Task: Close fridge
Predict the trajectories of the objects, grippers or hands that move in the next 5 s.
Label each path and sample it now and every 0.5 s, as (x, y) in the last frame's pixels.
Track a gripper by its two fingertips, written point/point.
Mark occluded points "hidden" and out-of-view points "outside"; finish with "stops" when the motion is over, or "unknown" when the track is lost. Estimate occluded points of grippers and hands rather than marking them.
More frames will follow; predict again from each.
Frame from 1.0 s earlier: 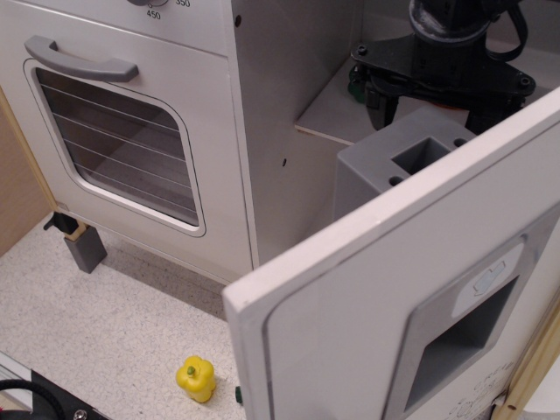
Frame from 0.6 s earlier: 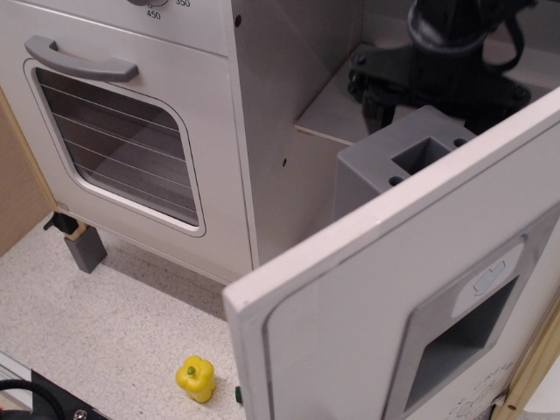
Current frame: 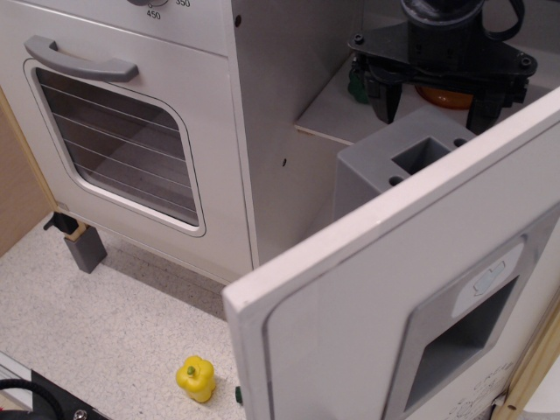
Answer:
white toy fridge door: (405, 308) (405, 308) (405, 308) (405, 308) (404, 307) (400, 297) (377, 247) (368, 199) (367, 207) (369, 198) (378, 183)
black robot gripper: (388, 124)/(478, 136) (395, 108)/(492, 122) (410, 79)/(524, 88) (428, 92)/(553, 108) (435, 129)/(558, 160) (430, 119)/(551, 158) (439, 50)/(556, 80) (413, 8)/(520, 40) (388, 48)/(502, 85) (359, 126)/(464, 171) (347, 150)/(443, 176)

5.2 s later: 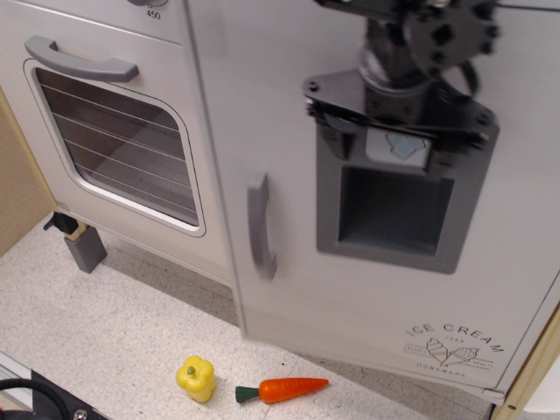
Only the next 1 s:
white toy fridge door: (382, 177) (395, 169) (396, 168)
black robot gripper: (342, 159)/(434, 178) (332, 136)/(415, 149) (336, 129)/(418, 141)

